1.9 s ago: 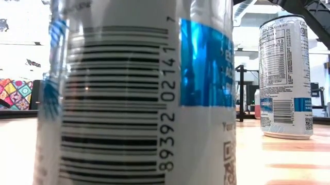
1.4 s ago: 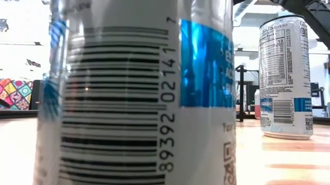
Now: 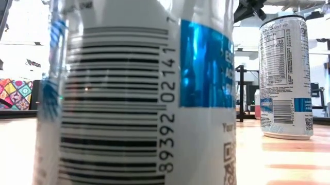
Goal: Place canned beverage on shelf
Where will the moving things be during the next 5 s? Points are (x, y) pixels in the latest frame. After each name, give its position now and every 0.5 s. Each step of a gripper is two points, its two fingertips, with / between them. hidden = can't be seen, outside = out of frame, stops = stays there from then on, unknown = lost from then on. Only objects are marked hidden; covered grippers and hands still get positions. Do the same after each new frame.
robot's left gripper: (151, 71)/(151, 71) (153, 71)/(153, 71) (157, 73)/(157, 73) (160, 71)/(160, 71) (158, 70)/(158, 70) (153, 73)/(153, 73) (154, 73)/(154, 73) (158, 72)/(158, 72) (157, 55)/(157, 55) (155, 73)/(155, 73) (161, 77)/(161, 77)

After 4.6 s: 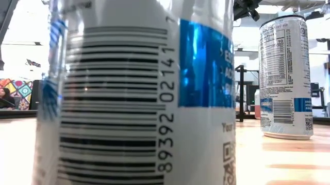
robot's left gripper: (156, 75)/(156, 75) (162, 76)/(162, 76) (163, 75)/(163, 75) (166, 73)/(166, 73) (151, 39)/(151, 39) (142, 44)/(142, 44) stops
robot's right gripper: (223, 29)/(223, 29) (223, 29)/(223, 29) (223, 29)/(223, 29) (223, 29)/(223, 29) (214, 48)/(214, 48) (200, 67)/(200, 67) (199, 73)/(199, 73) (200, 74)/(200, 74) (203, 77)/(203, 77) (206, 78)/(206, 78) (207, 78)/(207, 78)

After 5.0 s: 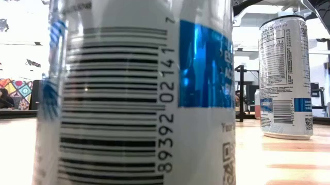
robot's left gripper: (141, 45)/(141, 45) (141, 45)/(141, 45) (141, 45)/(141, 45) (141, 45)/(141, 45) (141, 45)/(141, 45) (141, 45)/(141, 45) (141, 45)/(141, 45) (139, 42)/(139, 42) (122, 47)/(122, 47) (155, 7)/(155, 7) outside
robot's right gripper: (207, 78)/(207, 78) (211, 63)/(211, 63) (217, 72)/(217, 72) (215, 72)/(215, 72) (214, 72)/(214, 72) (213, 72)/(213, 72) (216, 67)/(216, 67) (226, 54)/(226, 54) (225, 55)/(225, 55) (220, 42)/(220, 42) (221, 38)/(221, 38)

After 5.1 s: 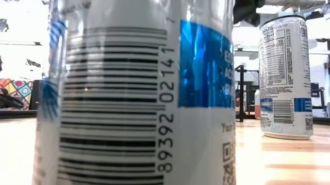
robot's right gripper: (224, 35)/(224, 35) outside outside outside/(276, 16) (279, 8)/(265, 41) (270, 59)/(261, 71) (246, 53)/(250, 66) (194, 48)/(205, 54) (191, 69)/(201, 72) (196, 46)/(201, 54) (195, 67)/(201, 75)

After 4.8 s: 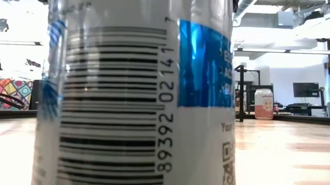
robot's left gripper: outside outside outside outside outside (161, 20)/(160, 18) (202, 31)/(203, 18) (223, 45)/(228, 37) (220, 59)/(227, 51) (216, 64)/(222, 58) (221, 47)/(216, 39)
robot's right gripper: (191, 56)/(197, 65) (200, 68)/(206, 77) (199, 67)/(206, 77) (197, 66)/(206, 77) (189, 38)/(199, 56) (223, 44)/(233, 51) (247, 24)/(258, 33) (252, 24)/(261, 38) (254, 25)/(262, 39) (253, 24)/(261, 39) (252, 23)/(260, 38)

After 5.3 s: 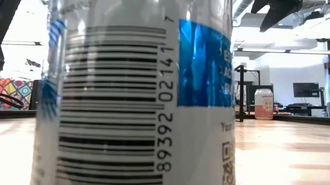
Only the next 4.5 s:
robot's left gripper: (217, 19)/(196, 10) (202, 32)/(174, 26) (209, 49)/(182, 43) (214, 34)/(196, 24) (212, 22)/outside (198, 19)/(216, 0) (185, 22)/(208, 4) (186, 14)/outside (197, 21)/(223, 7) (202, 44)/(227, 35)
robot's right gripper: (252, 22)/(260, 38) (248, 18)/(257, 36) (248, 18)/(257, 36) (249, 18)/(256, 36) (249, 18)/(256, 36) (250, 18)/(255, 36) (256, 4)/(258, 29) outside/(254, 26) stops

